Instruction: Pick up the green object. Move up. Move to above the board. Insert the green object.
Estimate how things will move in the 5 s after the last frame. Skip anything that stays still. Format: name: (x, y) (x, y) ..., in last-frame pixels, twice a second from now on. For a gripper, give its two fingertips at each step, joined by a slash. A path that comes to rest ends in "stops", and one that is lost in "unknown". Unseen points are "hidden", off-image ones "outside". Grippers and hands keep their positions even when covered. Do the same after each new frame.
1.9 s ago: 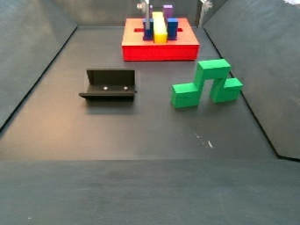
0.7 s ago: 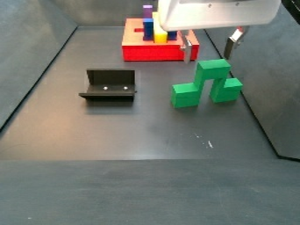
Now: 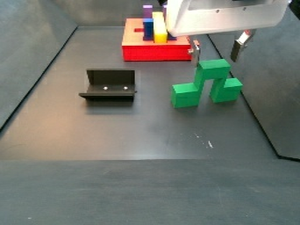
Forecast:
green arch-shaped block: (207, 84) (207, 84) (207, 84) (207, 84) (207, 84) (207, 84) (208, 83) (208, 82) (209, 77) (210, 68) (212, 56)
gripper: (194, 64)/(231, 60) (195, 68)/(232, 63) (196, 75)/(231, 69) (197, 76)/(232, 70) (197, 77)/(232, 71) (196, 77)/(231, 71) (203, 75)/(224, 71) (203, 73)/(218, 71) (203, 71)/(219, 69) (202, 67)/(217, 65) (206, 46)/(223, 45)

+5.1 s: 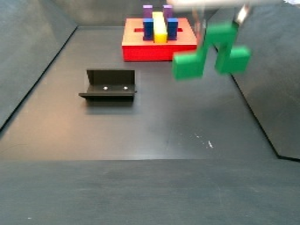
green arch-shaped block: (212, 52) (230, 0) hidden hidden hidden hidden hidden (157, 5) (157, 7) (158, 8) (159, 9)
gripper: (206, 41)/(223, 40) outside outside outside outside outside outside outside outside outside outside

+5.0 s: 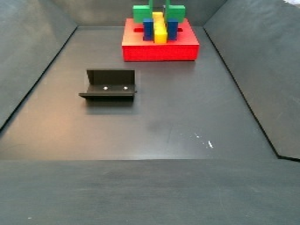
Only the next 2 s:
green arch-shaped block: (159, 9) (159, 12) (158, 15) (158, 17) (159, 19)
gripper: outside outside (151, 2)/(163, 2) (151, 5)/(163, 5) (152, 9)/(163, 8)

